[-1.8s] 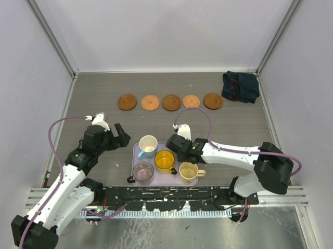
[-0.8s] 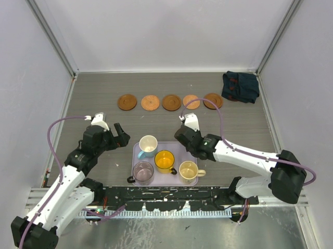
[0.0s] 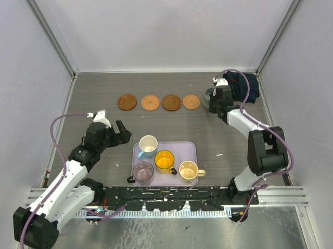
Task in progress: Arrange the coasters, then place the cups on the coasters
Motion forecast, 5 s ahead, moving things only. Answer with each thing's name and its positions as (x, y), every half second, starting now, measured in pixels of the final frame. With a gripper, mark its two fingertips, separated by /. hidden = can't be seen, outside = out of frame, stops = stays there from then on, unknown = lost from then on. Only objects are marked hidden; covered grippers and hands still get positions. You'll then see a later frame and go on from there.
robot's right gripper: (211, 106)/(214, 106) (213, 97)/(216, 97) (214, 100)/(217, 100) (215, 100)/(218, 100) (215, 102)/(218, 102) (215, 102)/(219, 102) (213, 101)/(220, 101) (213, 102)/(219, 102) (211, 103)/(217, 103) (214, 106)/(221, 107) (215, 105)/(222, 106)

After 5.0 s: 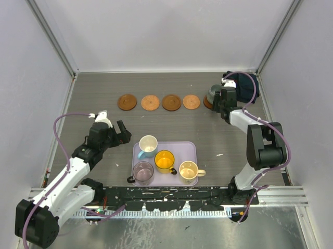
cream mug: (190, 172) (190, 172) (190, 172) (190, 172) (190, 172) (190, 172) (190, 172) (190, 172) (190, 172) (190, 171) (188, 164)
robot's left gripper: (114, 138)/(130, 134) (115, 138)/(131, 134) (122, 140)/(137, 139) stops
robot's right gripper: (215, 105)/(222, 106) (216, 105)/(223, 106) (204, 108)/(213, 109) (180, 138)/(188, 133) (170, 170)/(178, 161) (183, 167)/(193, 159) (192, 173)/(205, 164) (192, 176)/(205, 166) (188, 179)/(201, 167) (186, 177)/(198, 166) (181, 168)/(196, 158)

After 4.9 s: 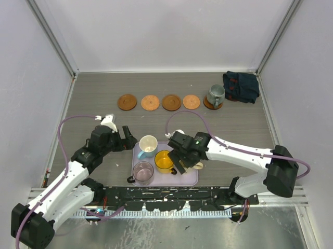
cream mug: (188, 164) (187, 160) (185, 155) (185, 154) (185, 153) (185, 151) (185, 149) (185, 147) (180, 131) hidden (193, 96)
robot's left gripper: (120, 142)/(136, 140) (120, 143)/(136, 141) (120, 143)/(136, 141) (120, 143)/(136, 142) (120, 143)/(136, 141) (120, 143)/(136, 141) (120, 144)/(136, 142) (120, 143)/(136, 142) (119, 142)/(136, 140) (119, 139)/(136, 137) (121, 135)/(137, 133)
robot's right gripper: (182, 170)/(196, 159) (177, 158)/(192, 149) (177, 161)/(193, 153) (185, 160)/(193, 157) (187, 162)/(195, 159) (187, 162)/(194, 160) (188, 160)/(191, 160) (189, 159)/(192, 158) (183, 138)/(186, 137) (193, 110)/(195, 110) (192, 104)/(194, 104)

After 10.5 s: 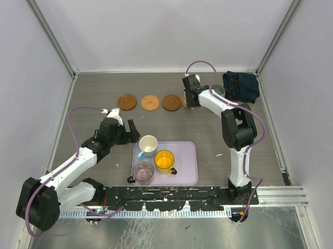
robot's left gripper: (123, 136)/(139, 134) (123, 136)/(139, 134) (123, 136)/(139, 134) (123, 136)/(139, 134) (123, 136)/(139, 134) (123, 136)/(139, 134) (123, 137)/(139, 134) (123, 137)/(139, 135) (123, 136)/(139, 134) (123, 134)/(139, 134) (127, 144)/(143, 146)
robot's right gripper: (191, 106)/(194, 106) (192, 106)/(195, 106) (193, 106)/(195, 106) (196, 105)/(198, 105) (195, 105)/(198, 105) (195, 106)/(197, 106) (192, 108)/(199, 108) (191, 109)/(199, 108) (191, 107)/(201, 107) (193, 108)/(204, 108) (173, 138)/(184, 134)

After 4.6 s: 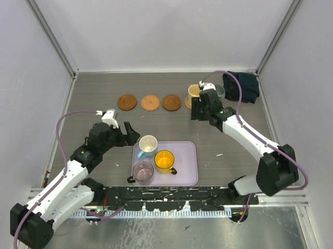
yellow mug with black handle: (165, 162) (165, 162) (165, 162) (165, 162) (165, 162) (165, 162) (165, 161) (165, 158) (168, 143) (173, 112) hidden
light blue mug with white inside: (148, 146) (148, 146) (148, 146) (148, 146) (148, 146) (147, 146) (146, 144) (145, 139) (142, 128) (135, 115) (137, 105)
robot's left gripper: (123, 135)/(139, 134) (128, 145)/(144, 148) (131, 153)/(147, 157) (130, 153)/(146, 157) (132, 153)/(146, 157) (137, 154)/(144, 156) (140, 154)/(142, 155) (140, 154)/(141, 154) (138, 139)/(140, 139) (132, 127)/(134, 127) (135, 115)/(136, 114)
robot's right gripper: (191, 115)/(202, 114) (172, 142)/(183, 137) (170, 164)/(180, 155) (169, 173)/(179, 164) (168, 176)/(178, 168) (168, 175)/(178, 168) (169, 174)/(176, 168) (172, 172)/(174, 170) (171, 157)/(174, 156) (176, 125)/(178, 124) (174, 107)/(177, 106)

